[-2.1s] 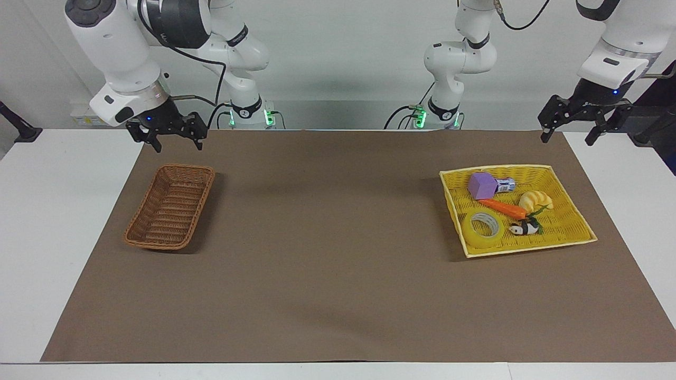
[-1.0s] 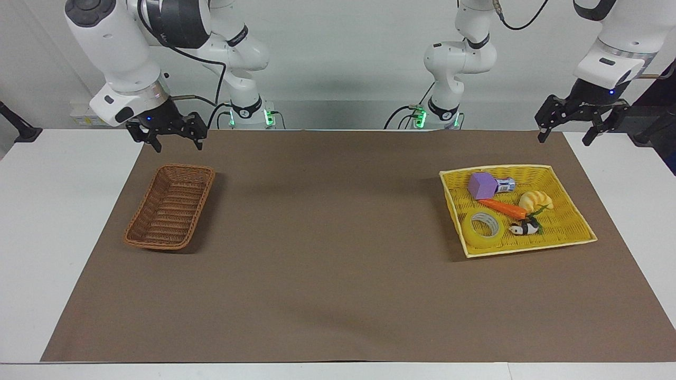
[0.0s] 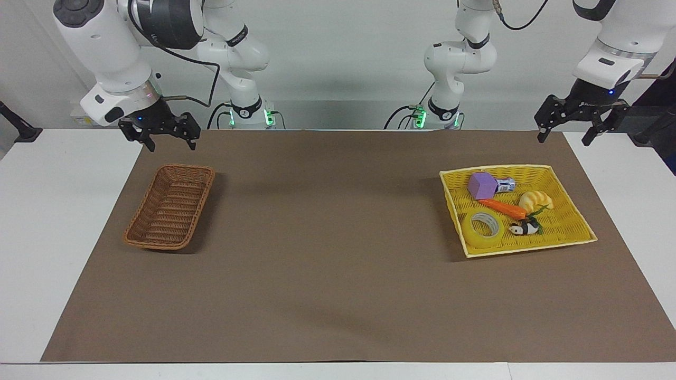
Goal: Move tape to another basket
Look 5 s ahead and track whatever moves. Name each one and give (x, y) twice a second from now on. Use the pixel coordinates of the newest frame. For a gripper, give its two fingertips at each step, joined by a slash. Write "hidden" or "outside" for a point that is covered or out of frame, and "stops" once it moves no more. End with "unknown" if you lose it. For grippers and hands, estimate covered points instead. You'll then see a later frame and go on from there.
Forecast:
yellow tape roll: (483, 228) (483, 228) (483, 228) (483, 228) (483, 228) (483, 228) (483, 228) (486, 229) (497, 230) (481, 219) (434, 213)
robot's left gripper: (543, 140)/(585, 143) (540, 141)/(582, 143) (536, 146)/(576, 148) (519, 176)/(556, 179) (508, 197)/(543, 200) (496, 217)/(528, 220) (487, 227)/(516, 229) (493, 229)/(501, 229) (510, 234)/(518, 235) (506, 220)/(514, 221) (442, 215)/(449, 216)
robot's right gripper: (154, 148)/(192, 147) (153, 148)/(191, 147) (153, 147)/(190, 146) (157, 148)/(194, 145) (160, 148)/(196, 144) (161, 149)/(196, 144) (161, 148)/(196, 144) (161, 149)/(196, 144) (161, 149)/(197, 144) (161, 149)/(197, 144) (175, 150)/(209, 141)

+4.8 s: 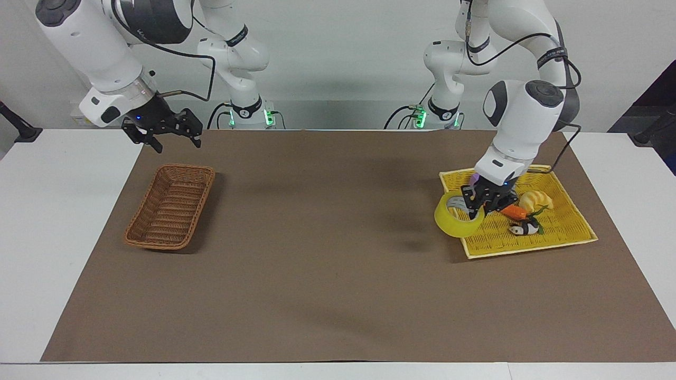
yellow tape roll: (458, 214) (405, 211) (377, 208) (368, 206) stops
robot's left gripper: (472, 218)/(480, 219) (408, 213)/(415, 213) (389, 213)/(396, 213) (380, 210)/(387, 211) (376, 209)/(383, 209) (375, 208)/(382, 209) (375, 209)/(382, 209) (374, 209)/(381, 209) (374, 208)/(381, 209) (375, 208)/(384, 209) (376, 198)/(406, 200)
robot's right gripper: (163, 150)/(198, 145) (181, 149)/(214, 139) (227, 163)/(256, 152) (282, 174)/(306, 160) (325, 181)/(347, 166) (328, 192)/(349, 178) (328, 205)/(350, 191) (336, 211)/(359, 198) (346, 213)/(363, 204) (359, 210)/(359, 210) (360, 209)/(360, 209)

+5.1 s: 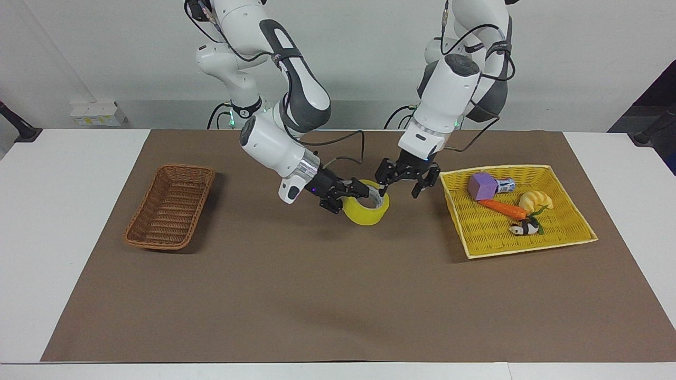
yellow tape roll: (365, 203) (340, 210) (295, 215) (260, 207) (217, 196) (191, 182) (181, 181) (184, 180) (185, 180) (176, 180) (176, 180)
robot's left gripper: (381, 196)/(412, 197) (448, 193)/(481, 194) (515, 166)/(553, 167) (539, 141)/(579, 142) (543, 137)/(583, 138) stops
robot's right gripper: (360, 209)/(360, 209) (336, 215)/(336, 215) (284, 220)/(284, 220) (254, 211)/(254, 211) (206, 199)/(206, 199) (183, 186)/(183, 186) (170, 183)/(171, 182) (159, 183)/(183, 180) (154, 183)/(184, 179) (143, 189)/(173, 183) (132, 194)/(165, 187)

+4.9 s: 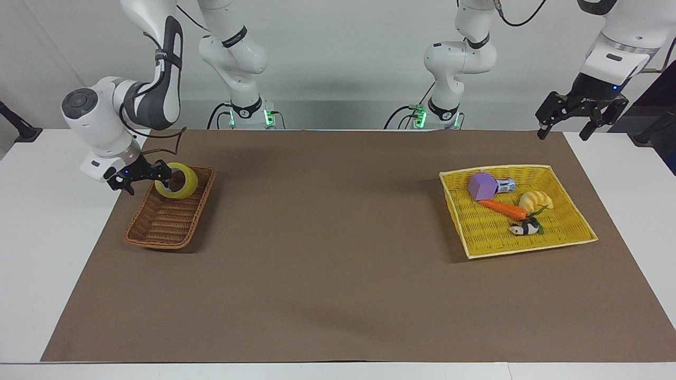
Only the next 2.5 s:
robot's right gripper: (134, 192)/(165, 186) (139, 194)/(175, 190) (158, 167)/(194, 168) (151, 142)/(189, 143) (148, 143)/(185, 144) (144, 142)/(182, 144)

